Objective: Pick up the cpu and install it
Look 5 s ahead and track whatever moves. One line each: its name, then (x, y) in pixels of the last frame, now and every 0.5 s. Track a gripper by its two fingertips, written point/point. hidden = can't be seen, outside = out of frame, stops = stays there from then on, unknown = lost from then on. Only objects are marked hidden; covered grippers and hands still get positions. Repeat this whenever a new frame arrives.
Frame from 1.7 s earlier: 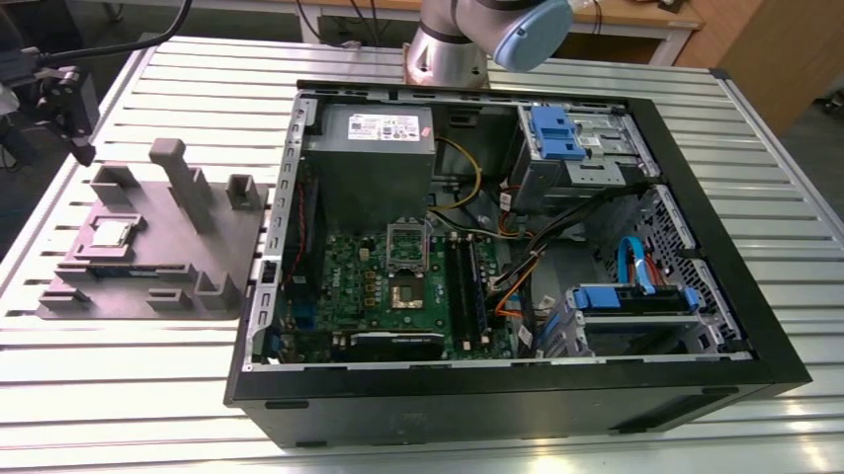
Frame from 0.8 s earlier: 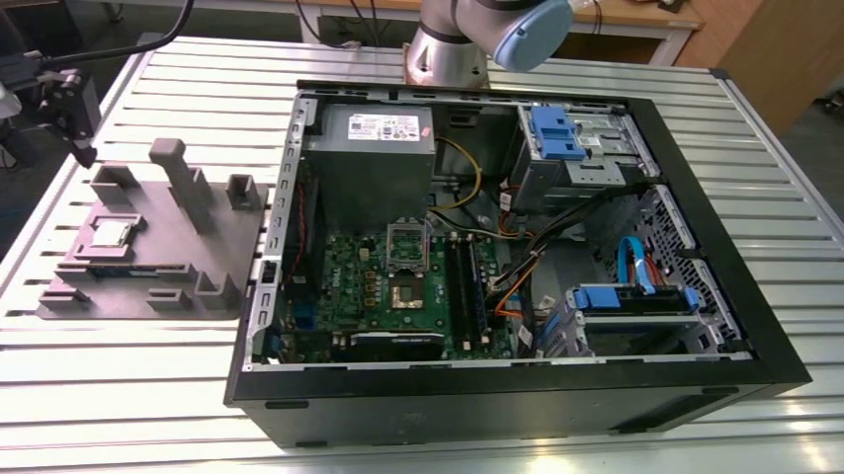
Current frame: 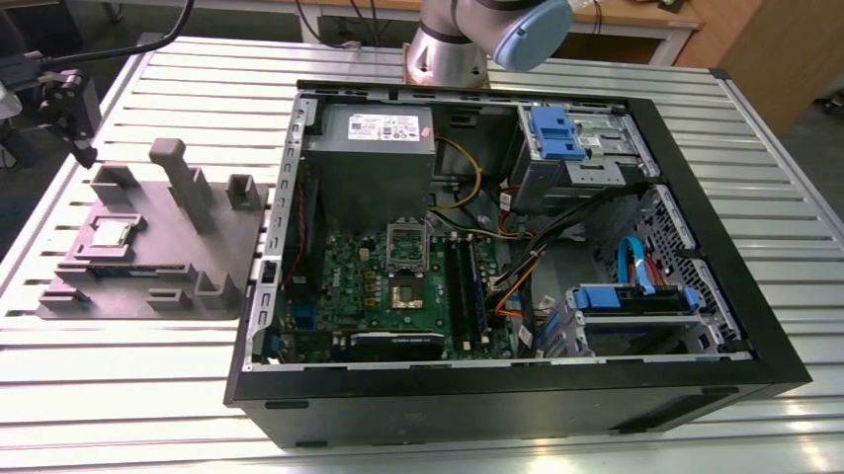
gripper: (97, 174)/(46, 176) (100, 176)/(49, 177) (103, 179)/(53, 182) (105, 182)/(55, 184) (107, 184)/(57, 186) (107, 185)/(58, 187) (108, 185)/(58, 188) (108, 186)/(59, 189) (110, 189)/(61, 191) stops

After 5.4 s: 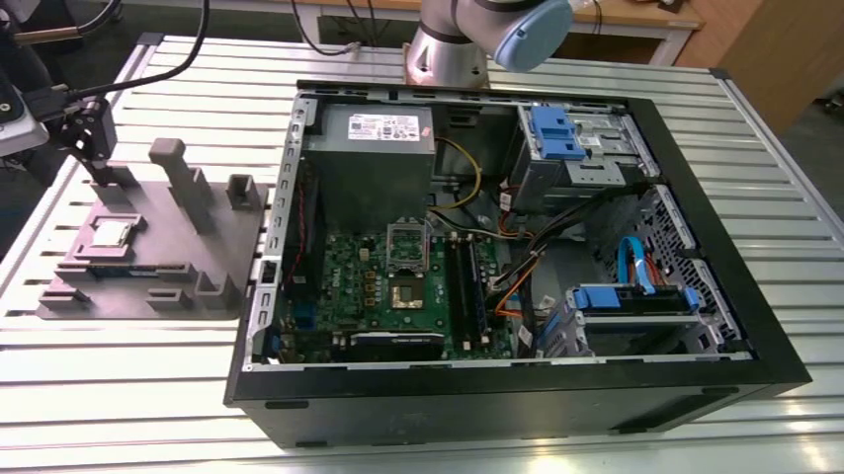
gripper: (112, 192)/(64, 194) (112, 192)/(64, 194) (114, 194)/(66, 196) (118, 200)/(70, 202) (120, 204)/(73, 206) (121, 206)/(74, 208) (121, 206)/(74, 208) (122, 207)/(75, 209) (124, 209)/(77, 211) (126, 212)/(80, 214) (128, 216)/(83, 218)

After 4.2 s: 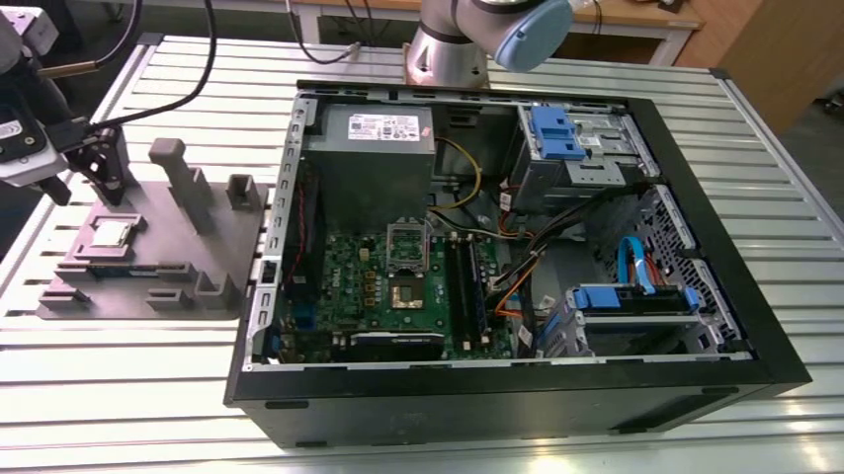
gripper: (125, 211)/(79, 213) (126, 213)/(81, 216) (129, 218)/(84, 220) (130, 219)/(85, 221) (131, 220)/(86, 222) (132, 222)/(87, 224) (133, 225)/(88, 227) stops

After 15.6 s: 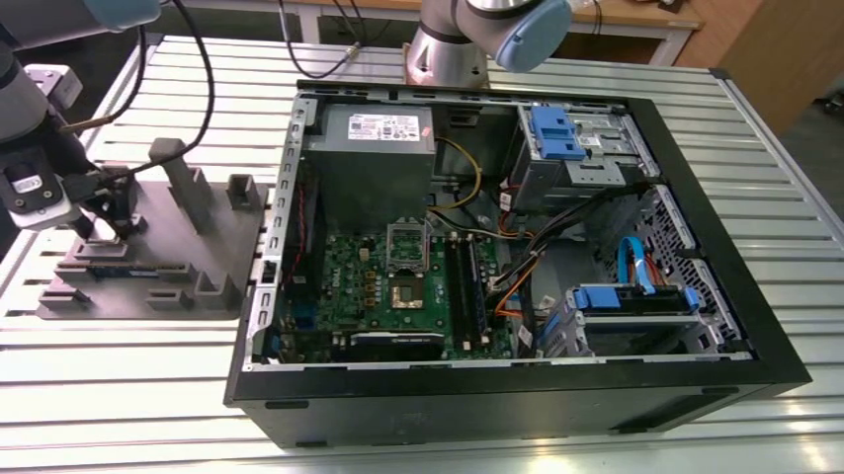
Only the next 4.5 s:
silver square CPU: (105, 229) (101, 223) (97, 219) (95, 217) (92, 215) stops
gripper: (133, 243)/(102, 244) (130, 239)/(98, 240) (128, 236)/(95, 237) (124, 232)/(92, 233) stops

